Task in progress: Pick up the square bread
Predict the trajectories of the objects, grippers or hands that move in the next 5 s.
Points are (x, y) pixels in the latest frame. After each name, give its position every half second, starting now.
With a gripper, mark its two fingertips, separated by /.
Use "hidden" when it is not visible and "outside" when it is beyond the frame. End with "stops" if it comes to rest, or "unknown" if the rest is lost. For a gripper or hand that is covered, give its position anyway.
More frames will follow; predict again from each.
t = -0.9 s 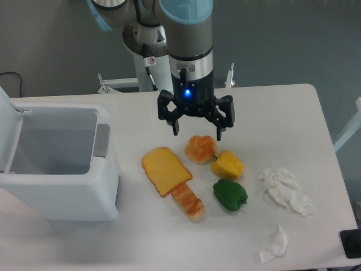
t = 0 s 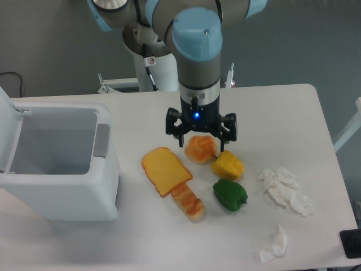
oblong ridged bread roll: (188, 202) (188, 202) (188, 202) (188, 202) (188, 202) (188, 202) (188, 202) (188, 202) (191, 202) (195, 198) (199, 194)
gripper: (220, 148)/(183, 143) (217, 161)/(182, 161) (213, 176)/(181, 180) (212, 182)/(181, 190) (205, 190)/(175, 197) (205, 192)/(176, 202) (206, 196)/(177, 205) (204, 198)/(180, 206) (199, 200)/(184, 205) (198, 201)/(194, 202) (202, 192)/(196, 192)

